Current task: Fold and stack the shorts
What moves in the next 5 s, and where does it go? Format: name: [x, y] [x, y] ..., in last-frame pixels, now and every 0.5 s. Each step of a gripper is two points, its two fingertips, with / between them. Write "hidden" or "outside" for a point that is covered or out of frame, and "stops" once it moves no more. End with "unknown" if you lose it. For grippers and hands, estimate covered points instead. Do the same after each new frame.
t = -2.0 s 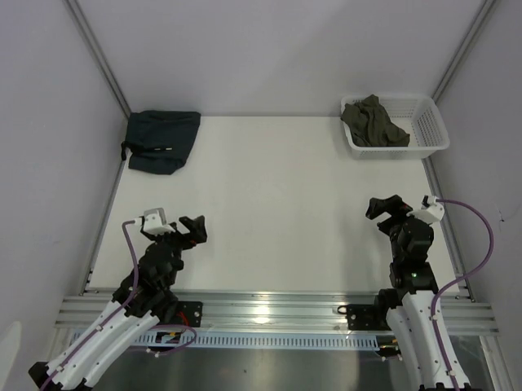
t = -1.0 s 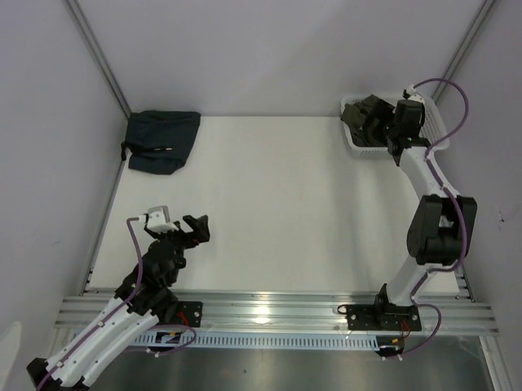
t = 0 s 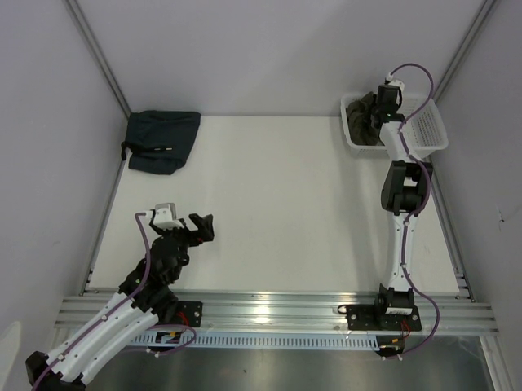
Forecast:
olive green shorts: [371, 122] [374, 71] [325, 142] [292, 198] [286, 189] [285, 188] [284, 188] [282, 187] [279, 188] [289, 191] [290, 191]
robot's right gripper: [372, 117]/[372, 117] [385, 56]/[385, 56] [334, 114]/[334, 114] [297, 191]/[297, 191] [299, 169]/[320, 176] [290, 192]/[313, 185] [278, 213]/[299, 200] [280, 203]/[280, 203] [290, 178]/[290, 178] [302, 189]/[321, 192] [283, 180]/[303, 171]

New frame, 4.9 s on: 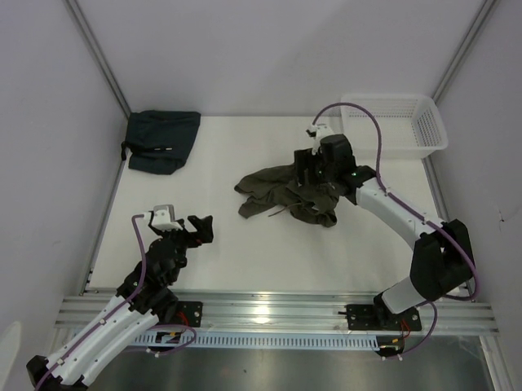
olive green shorts: [290, 191] [290, 191] [290, 191] [289, 191] [293, 207] [294, 216] [296, 222] [300, 235] [298, 223] [285, 191] [284, 219]
robot's left gripper: [184, 219]/[210, 216] [183, 219]/[210, 216] [183, 219]/[209, 216] [184, 219]/[210, 216] [192, 216]/[217, 215] [222, 200]/[246, 208] [267, 189]/[281, 214] [277, 180]/[288, 205] [274, 165]/[274, 165] [233, 135]/[233, 135] [217, 156]/[217, 156]
robot's right gripper: [294, 176]/[315, 171] [283, 193]/[300, 180] [294, 191]/[306, 181] [303, 174]/[303, 174] [320, 176]/[320, 176] [318, 192]/[318, 192] [318, 201]/[318, 201] [318, 206]/[318, 206] [322, 194]/[322, 194] [323, 156]/[323, 156] [335, 180]/[335, 180]

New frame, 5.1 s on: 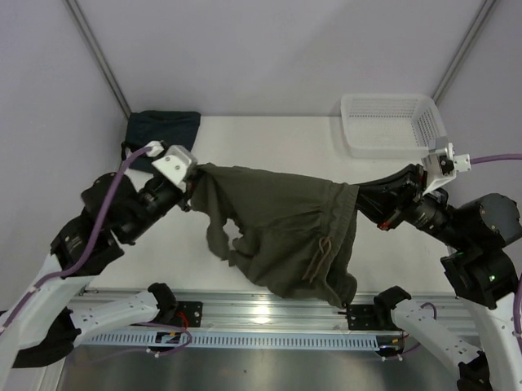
olive green shorts: [285, 231] [277, 237] [278, 225] [279, 215] [279, 215] [279, 215] [279, 215] [279, 215] [279, 215] [278, 214] [273, 212]
robot's left gripper: [209, 165]/[209, 165] [253, 181]/[253, 181] [249, 173]/[249, 173] [234, 148]/[254, 160] [211, 175]/[234, 175] [228, 193]/[245, 193] [220, 196]/[240, 196] [221, 191]/[239, 192] [232, 189]/[239, 190] [233, 194]/[233, 194] [222, 168]/[222, 168]
robot's right gripper: [340, 184]/[340, 184] [321, 170]/[321, 170] [318, 147]/[318, 147] [321, 131]/[339, 137] [316, 142]/[331, 146] [312, 173]/[325, 176] [312, 174]/[323, 176] [310, 175]/[321, 177] [310, 175]/[321, 177] [311, 177]/[321, 178] [319, 205]/[320, 205]

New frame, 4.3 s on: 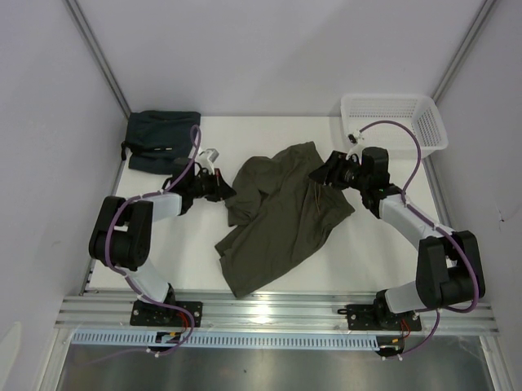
olive green shorts: [279, 215] [275, 213] [270, 211] [266, 208] stops
robot's left gripper: [236, 192]/[236, 192] [226, 177]/[226, 177] [205, 163]/[205, 163] [199, 150]/[199, 150] [186, 136]/[211, 140] [199, 166]/[226, 164] [199, 226]/[222, 220] [208, 248]/[226, 241] [213, 243]/[229, 235] [209, 240]/[219, 233] [212, 236]/[212, 236]
robot's right gripper: [311, 174]/[321, 176] [313, 195]/[317, 195] [328, 211]/[328, 211] [330, 218]/[330, 218] [330, 219]/[330, 219] [327, 213]/[327, 213] [320, 212]/[320, 212] stops

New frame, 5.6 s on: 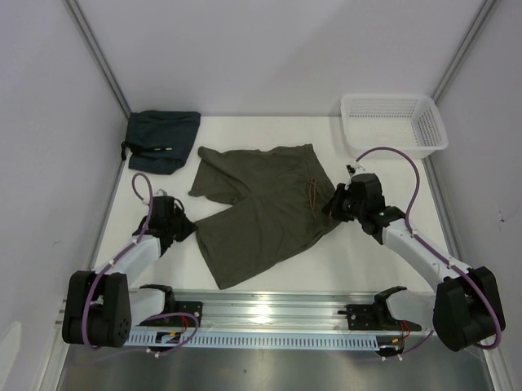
olive green shorts: [263, 209] [263, 209] [263, 209] [264, 208] [265, 208] [266, 208] [266, 207] [266, 207] [267, 206] [271, 205] [279, 211]
robot's left gripper: [195, 227]/[195, 227] [182, 227]/[201, 211] [186, 239]/[206, 224] [193, 242]/[212, 225] [209, 260]/[230, 244] [214, 276]/[234, 260] [226, 290]/[247, 275] [227, 293]/[243, 278] [229, 289]/[236, 282] [226, 272]/[226, 272] [223, 265]/[223, 265]
robot's right gripper: [323, 210]/[323, 210] [330, 209]/[337, 212] [338, 214]/[352, 224] [335, 212]/[346, 221] [342, 213]/[343, 214] [343, 212]/[344, 213] [344, 210]/[344, 211] [344, 209]/[345, 209] [344, 206]/[345, 207] [348, 210]/[349, 211] [352, 230]/[353, 231]

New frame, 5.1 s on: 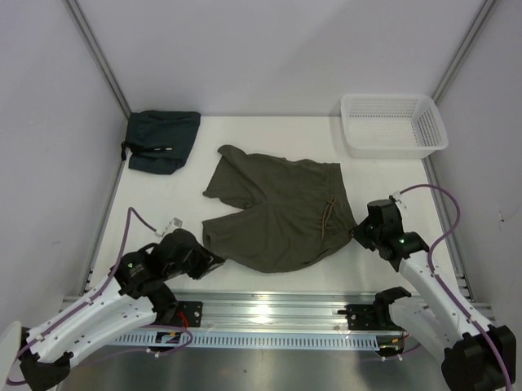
olive green shorts: [281, 212] [282, 204] [277, 193] [277, 190] [277, 188] [277, 185] [274, 181] stops
robot's left gripper: [222, 261]/[222, 261] [208, 231]/[208, 231] [203, 192]/[203, 192] [206, 174]/[206, 174] [208, 163]/[208, 163] [210, 160]/[210, 160] [204, 157]/[214, 144] [196, 152]/[213, 133] [201, 155]/[221, 140] [212, 145]/[231, 133] [222, 155]/[235, 143]
robot's right gripper: [352, 232]/[353, 232] [356, 224]/[357, 225] [358, 206]/[359, 207] [355, 192]/[355, 193] [353, 181]/[354, 182] [350, 173]/[350, 174] [346, 156]/[357, 174] [348, 149]/[360, 161] [327, 152]/[344, 162] [321, 154]/[337, 162] [323, 161]/[338, 168]

